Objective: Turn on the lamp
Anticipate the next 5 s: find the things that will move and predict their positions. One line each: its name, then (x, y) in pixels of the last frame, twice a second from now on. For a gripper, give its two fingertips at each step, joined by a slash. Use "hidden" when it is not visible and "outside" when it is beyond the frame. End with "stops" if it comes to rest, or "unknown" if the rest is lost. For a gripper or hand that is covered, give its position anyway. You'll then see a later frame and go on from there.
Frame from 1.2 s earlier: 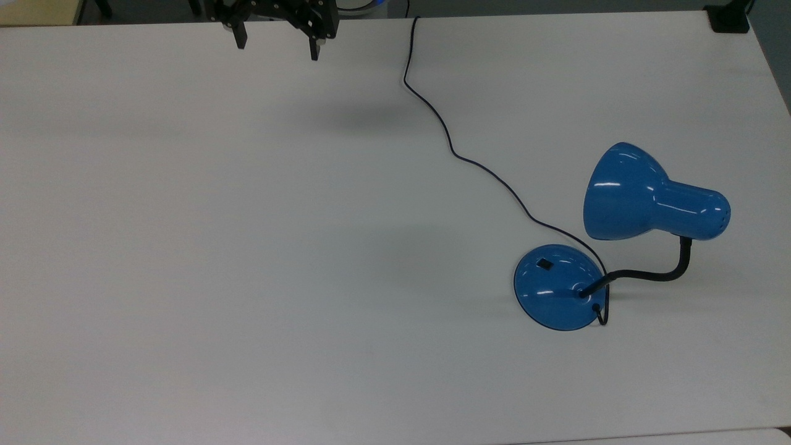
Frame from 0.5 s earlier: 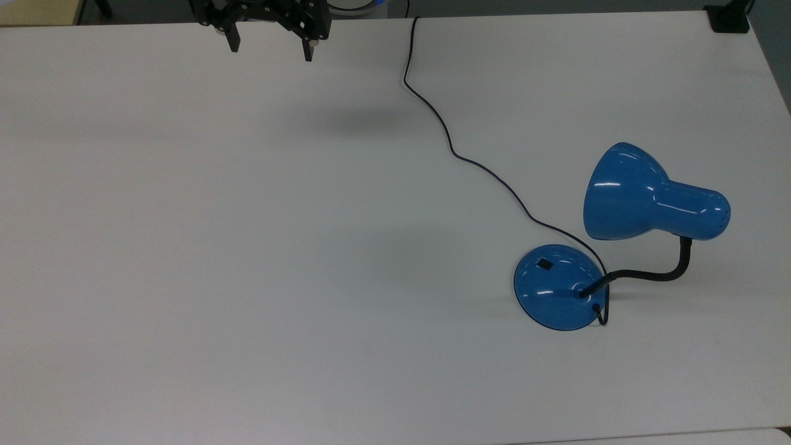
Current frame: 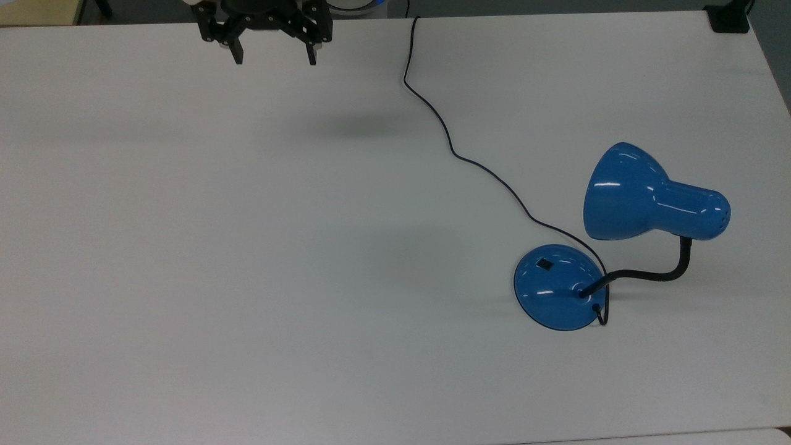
gripper: (243, 57)/(310, 58) (320, 113)/(349, 108) (461, 197)/(461, 196) (530, 250)/(530, 250) (551, 269)/(551, 269) (555, 269)/(555, 269) (559, 268)/(559, 268) (560, 268)/(561, 267) (556, 269)/(557, 269) (548, 270)/(549, 269) (546, 268)/(546, 268)

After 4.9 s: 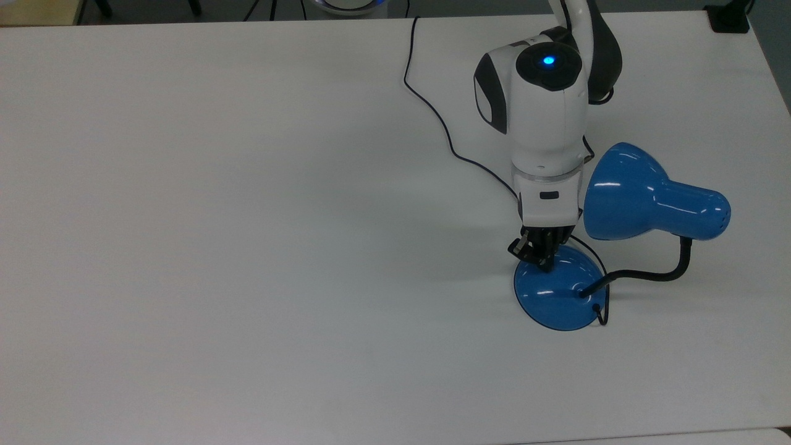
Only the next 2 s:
gripper: (546, 268)/(546, 268) (546, 269)/(546, 268) (547, 269)/(547, 269) (543, 258)/(543, 258) (453, 156)/(453, 156)

